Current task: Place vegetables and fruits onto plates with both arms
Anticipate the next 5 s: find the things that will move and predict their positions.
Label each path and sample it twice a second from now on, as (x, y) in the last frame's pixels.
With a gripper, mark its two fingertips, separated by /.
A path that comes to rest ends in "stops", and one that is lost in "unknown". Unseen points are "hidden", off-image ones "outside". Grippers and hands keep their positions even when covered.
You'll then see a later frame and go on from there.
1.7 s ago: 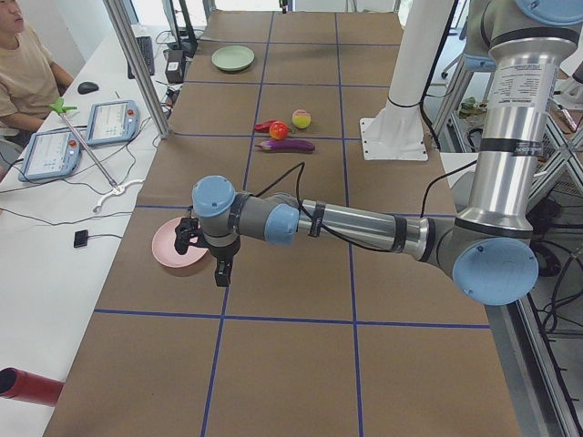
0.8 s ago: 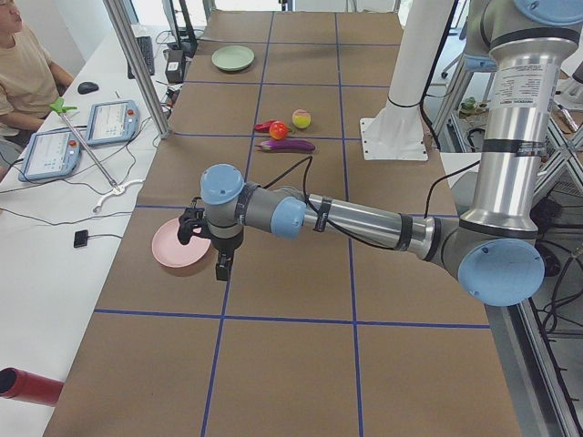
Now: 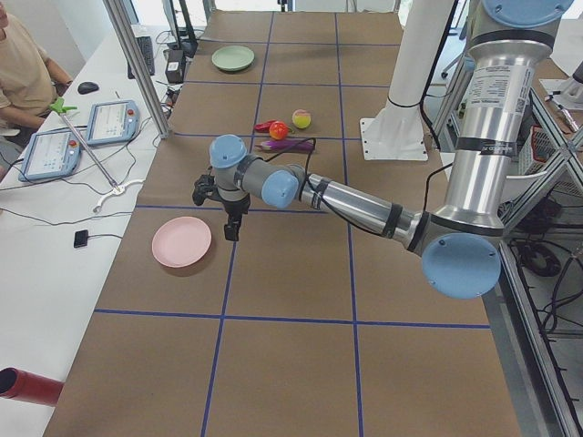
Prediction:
purple eggplant: (286, 146) (286, 146) (286, 146) (286, 146) (286, 146) (286, 146) (286, 146) (286, 146) (257, 164) (224, 184) (191, 205)
robot's left gripper: (235, 239)/(243, 214) (255, 179)/(261, 159) (276, 156)/(280, 139) (281, 147)/(284, 131) (281, 150)/(285, 136) (285, 151)/(289, 137) (291, 152)/(295, 140) (293, 149)/(295, 143) (279, 143)/(280, 137) (246, 159)/(246, 152) (204, 204)/(205, 197)
robot's right gripper: (284, 12)/(281, 5) (285, 13)/(281, 6) (285, 15)/(281, 8) (285, 16)/(281, 9) (285, 16)/(281, 10) (285, 17)/(281, 10) (285, 17)/(281, 10) (285, 22)/(279, 16) (283, 32)/(276, 26) (281, 46)/(277, 41) (280, 64)/(281, 61)

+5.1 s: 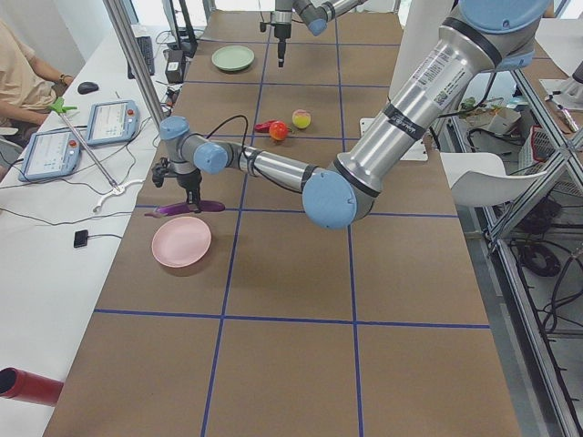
purple eggplant: (186, 208) (178, 230) (173, 239) stops
yellow peach: (302, 119) (302, 119) (302, 119) (302, 119) (302, 119) (302, 119) (302, 119) (301, 118) (298, 114) (295, 110) (281, 96)
robot's left gripper: (199, 210)/(200, 203) (186, 237)/(186, 229) (180, 243)/(181, 229) (173, 241)/(174, 221) (172, 233)/(173, 213) (173, 232)/(174, 211) (173, 230)/(175, 209) (173, 229)/(175, 209) (175, 229)/(176, 208) (183, 214)/(182, 194) (212, 177)/(206, 158)
robot's right gripper: (281, 67)/(282, 63) (290, 83)/(292, 79) (297, 97)/(300, 91) (304, 108)/(307, 100) (305, 115)/(307, 106) (304, 116)/(307, 107) (304, 115)/(307, 107) (302, 119)/(305, 110) (301, 121)/(303, 112) (298, 117)/(301, 110) (278, 92)/(282, 86)

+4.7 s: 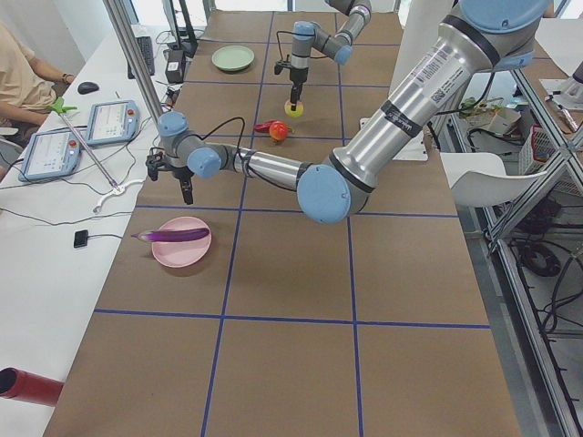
red chili pepper: (270, 127) (270, 127) (270, 127) (270, 127) (270, 127) (270, 127) (270, 127) (270, 127) (264, 115) (248, 119) (214, 153)
yellow peach: (294, 108) (272, 88) (250, 67) (236, 53) (237, 52) (238, 52) stops
robot's left gripper: (191, 202)/(189, 182) (229, 162)/(221, 144) (255, 139)/(246, 123) (262, 126)/(255, 110) (259, 126)/(256, 112) (260, 129)/(258, 115) (264, 132)/(262, 118) (268, 131)/(267, 120) (267, 125)/(266, 120) (249, 106)/(248, 101) (219, 129)/(219, 123)
robot's right gripper: (292, 109)/(296, 102) (267, 82)/(271, 76) (245, 64)/(249, 56) (235, 54)/(240, 45) (235, 52)/(239, 43) (237, 52)/(242, 43) (237, 51)/(242, 41) (233, 47)/(238, 36) (232, 44)/(237, 35) (237, 51)/(241, 43) (248, 73)/(255, 67)

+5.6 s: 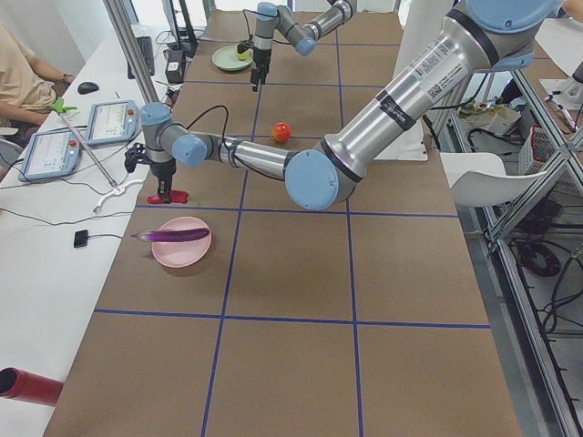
red chili pepper: (170, 198) (169, 230) (174, 249) (182, 251) stops
round red fruit: (281, 132) (281, 132) (281, 132) (281, 132) (281, 132) (281, 132) (281, 132) (281, 132) (272, 118) (253, 89) (236, 58)
robot's left gripper: (169, 200)/(170, 194) (163, 244)/(163, 237) (170, 251)/(170, 244) (173, 258)/(174, 244) (169, 250)/(170, 231) (172, 215)/(171, 195) (174, 203)/(172, 183) (174, 200)/(172, 181) (175, 195)/(173, 176) stops
robot's right gripper: (255, 91)/(263, 84) (261, 98)/(268, 92) (269, 109)/(276, 102) (271, 115)/(279, 109) (271, 121)/(279, 115) (276, 127)/(284, 120) (279, 132)/(286, 124) (279, 134)/(287, 126) (275, 129)/(282, 123) (251, 91)/(258, 85) (235, 60)/(240, 52)

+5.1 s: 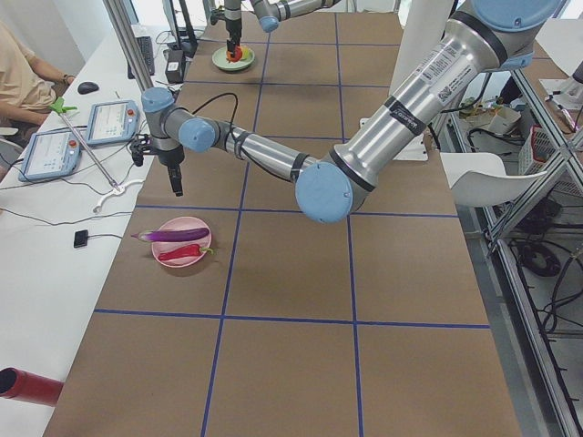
robot's left gripper: (179, 195)/(178, 175) (179, 192)/(177, 173) (187, 187)/(186, 167) (218, 196)/(220, 173) (245, 214)/(251, 191) (257, 235)/(267, 212) (253, 261)/(266, 237) (249, 283)/(261, 256) (254, 289)/(265, 261) (254, 288)/(265, 259) (256, 282)/(266, 254)
robot's right gripper: (234, 58)/(239, 50) (233, 56)/(237, 48) (231, 49)/(235, 39) (245, 32)/(249, 25) (265, 21)/(267, 15) (274, 17)/(274, 10) (277, 13)/(275, 6) (278, 12)/(276, 4) stops

